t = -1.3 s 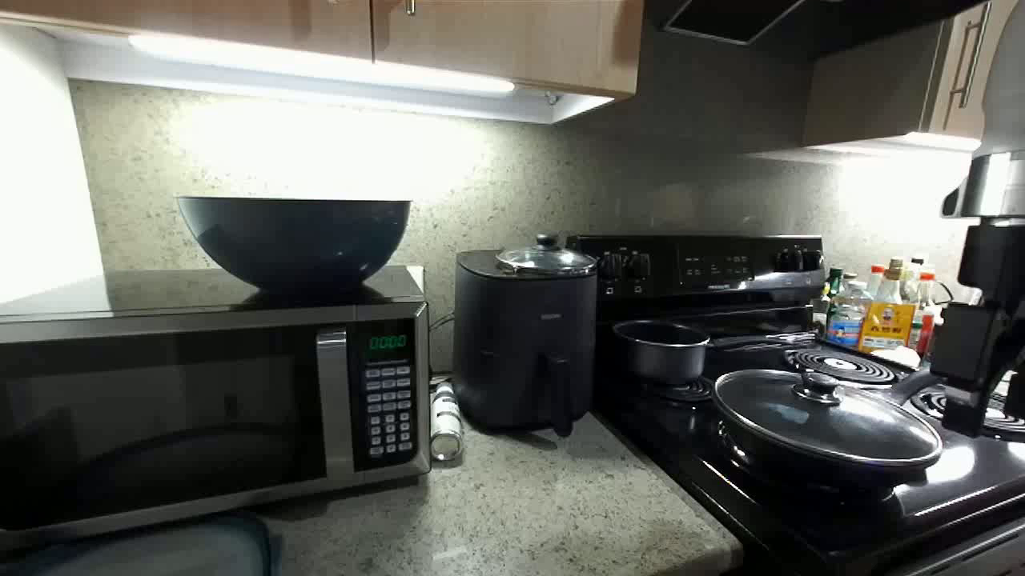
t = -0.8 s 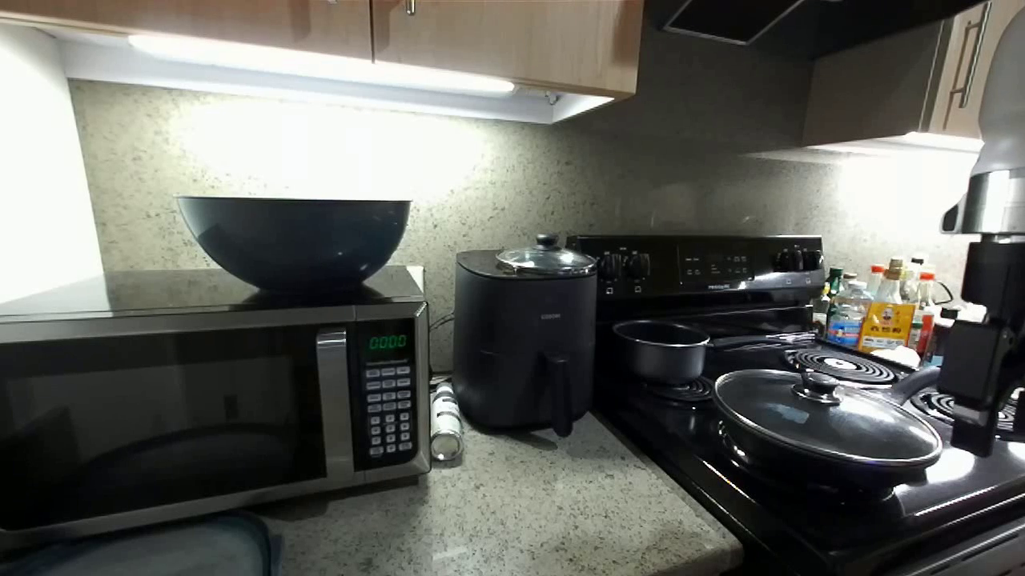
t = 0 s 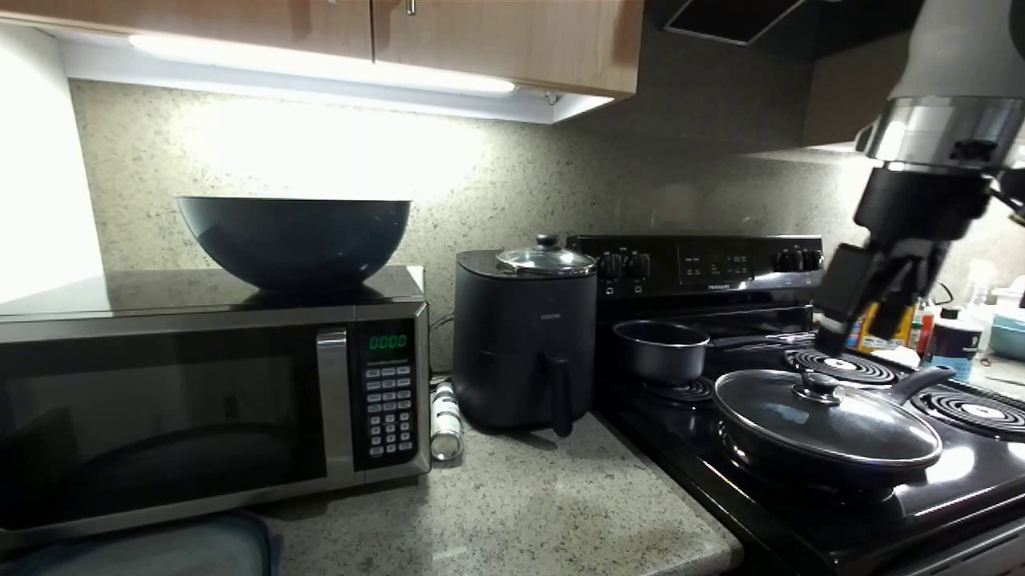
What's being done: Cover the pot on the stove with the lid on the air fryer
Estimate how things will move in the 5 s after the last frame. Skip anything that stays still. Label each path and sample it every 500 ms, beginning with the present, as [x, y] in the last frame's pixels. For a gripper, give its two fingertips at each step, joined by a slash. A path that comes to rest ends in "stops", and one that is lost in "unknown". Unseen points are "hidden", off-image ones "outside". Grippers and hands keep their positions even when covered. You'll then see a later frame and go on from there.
gripper: [878, 336]/[828, 351] [783, 282]/[735, 298] [738, 262]/[688, 270] [639, 250]/[590, 249] [621, 247]/[574, 248] [614, 245]/[567, 242] [593, 240]/[549, 235] [586, 240]/[542, 236] [582, 231]/[540, 227] [570, 230]/[528, 227] [564, 241]/[527, 240]

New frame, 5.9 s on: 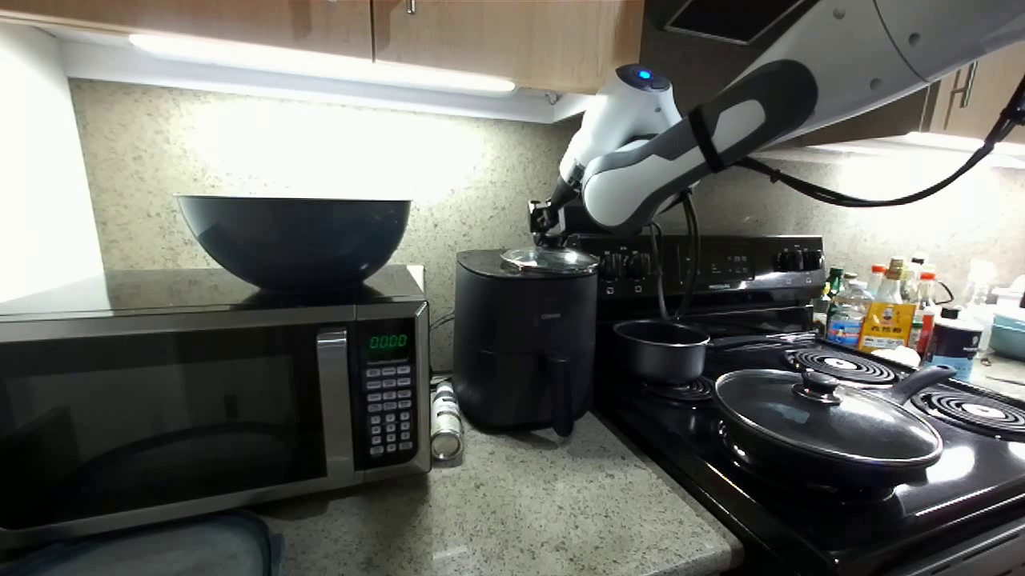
small glass lid with black knob: [549, 258] [577, 253] [610, 254] [643, 264] [673, 286] [684, 295] [679, 301] [670, 306] [666, 309] [663, 315] [659, 325]
gripper: [559, 240]/[539, 240] [584, 238]/[563, 238] [616, 240]/[593, 239] [656, 251]/[631, 248] [685, 277]/[660, 272] [698, 283]/[673, 277] [698, 291]/[673, 285] [686, 303]/[664, 297] [681, 293]/[660, 287] [677, 305]/[657, 299] [669, 315]/[649, 309]

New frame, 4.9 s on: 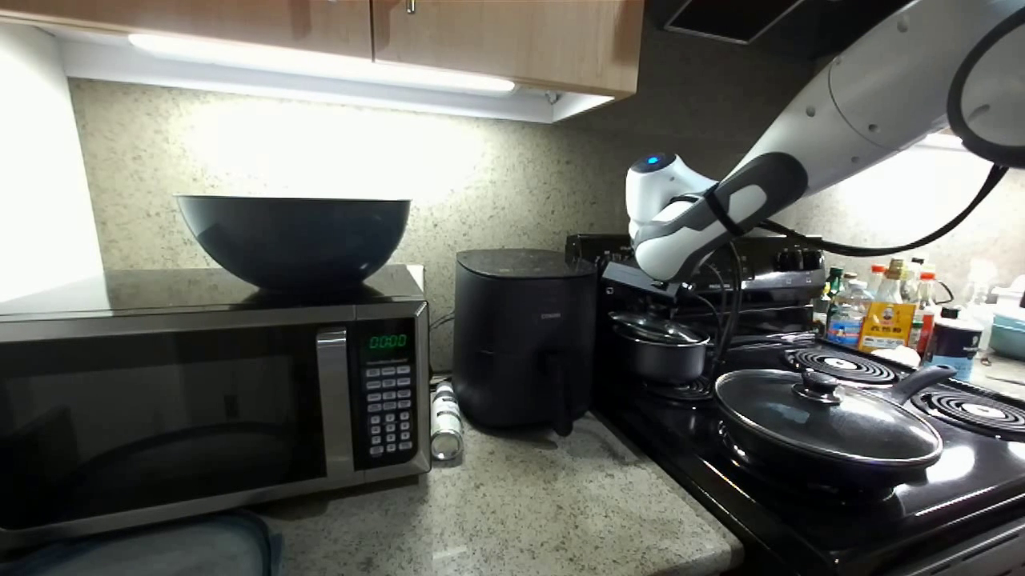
gripper: [670, 315]/[650, 309] [681, 310]/[661, 305] [689, 303]/[669, 300] [684, 309]/[663, 306] [685, 313]/[665, 310] [674, 309]/[654, 306] [672, 310]/[652, 307] [672, 310]/[652, 307] [672, 311]/[652, 308] [675, 315]/[655, 311] [679, 317]/[658, 315]

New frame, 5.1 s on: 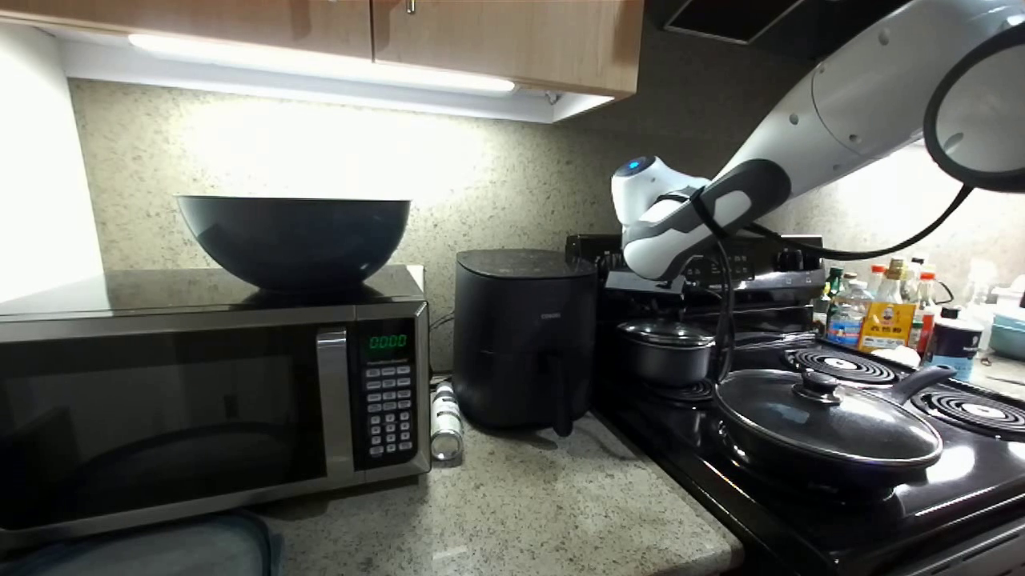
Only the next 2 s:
gripper: [679, 317]/[658, 315] [675, 316]/[654, 312] [681, 317]/[655, 313] [689, 313]/[648, 308] [690, 268]/[646, 263]

